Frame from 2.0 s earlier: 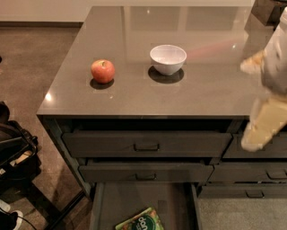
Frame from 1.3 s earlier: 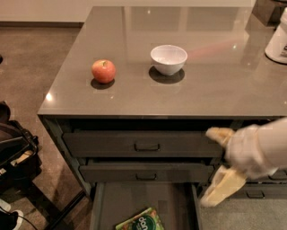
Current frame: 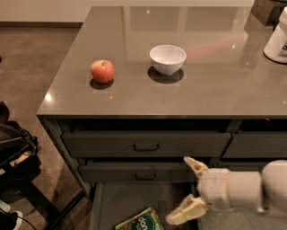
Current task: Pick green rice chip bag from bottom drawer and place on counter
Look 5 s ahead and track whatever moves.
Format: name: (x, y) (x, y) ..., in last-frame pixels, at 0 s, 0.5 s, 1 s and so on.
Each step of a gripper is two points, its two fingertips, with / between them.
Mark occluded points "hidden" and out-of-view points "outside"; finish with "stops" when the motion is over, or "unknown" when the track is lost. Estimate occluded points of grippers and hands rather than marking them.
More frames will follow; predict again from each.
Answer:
robot gripper: (185, 159)/(168, 220) (176, 159)/(159, 220) (168, 160)/(150, 219) (154, 165)/(135, 223) (142, 173)/(122, 228) (138, 177)/(117, 227) (140, 178)/(123, 227) (143, 180)/(132, 226) (146, 182)/(140, 226) (146, 186)/(145, 228) (146, 190)/(149, 228)

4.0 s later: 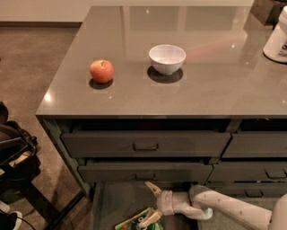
robot gripper: (146, 182)/(140, 226) (146, 186)/(145, 228) (146, 190)/(149, 228) (146, 191)/(150, 228) (147, 197)/(149, 228) (149, 203)/(149, 228) (148, 203)/(148, 228) (148, 204)/(147, 228) (148, 203)/(146, 228) (147, 204)/(145, 228) (145, 207)/(142, 228)

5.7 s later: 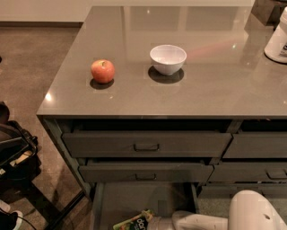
green rice chip bag: (139, 226) (139, 226) (139, 226) (139, 226) (140, 226) (141, 225) (147, 222) (153, 220) (153, 219) (167, 203) (178, 194)
robot gripper: (142, 213)/(139, 228) (135, 218)/(134, 228) (134, 220)/(133, 228) (135, 221)/(134, 228) (137, 221)/(135, 228) (138, 220)/(136, 225) (144, 217)/(143, 221) (151, 214)/(150, 218) (151, 213)/(151, 217) (168, 200)/(167, 204) (183, 192)/(183, 196)

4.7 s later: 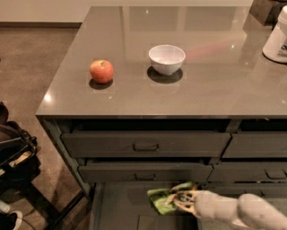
green rice chip bag: (171, 198) (178, 194) (178, 195) (177, 193) (173, 188) (169, 184) (169, 184) (173, 160) (168, 130) (160, 98) (168, 87)
robot gripper: (173, 195)/(173, 199) (183, 192)/(182, 197) (183, 193)/(182, 198) (181, 192)/(181, 197) (174, 188)/(174, 195) (168, 185)/(167, 193) (166, 186)/(165, 194) (170, 162)/(170, 169) (167, 132)/(168, 139) (159, 99)/(161, 106) (168, 88)/(170, 94)

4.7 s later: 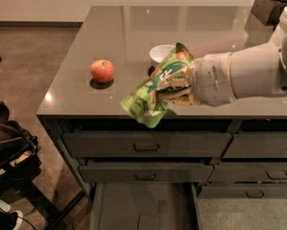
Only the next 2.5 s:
green rice chip bag: (157, 87) (173, 87) (183, 83) (189, 78) (196, 72) (197, 76)
robot gripper: (157, 89)/(158, 95) (174, 88)/(175, 94) (185, 83)/(186, 89) (192, 76)/(193, 82) (200, 68)/(200, 75) (197, 64)/(200, 80)

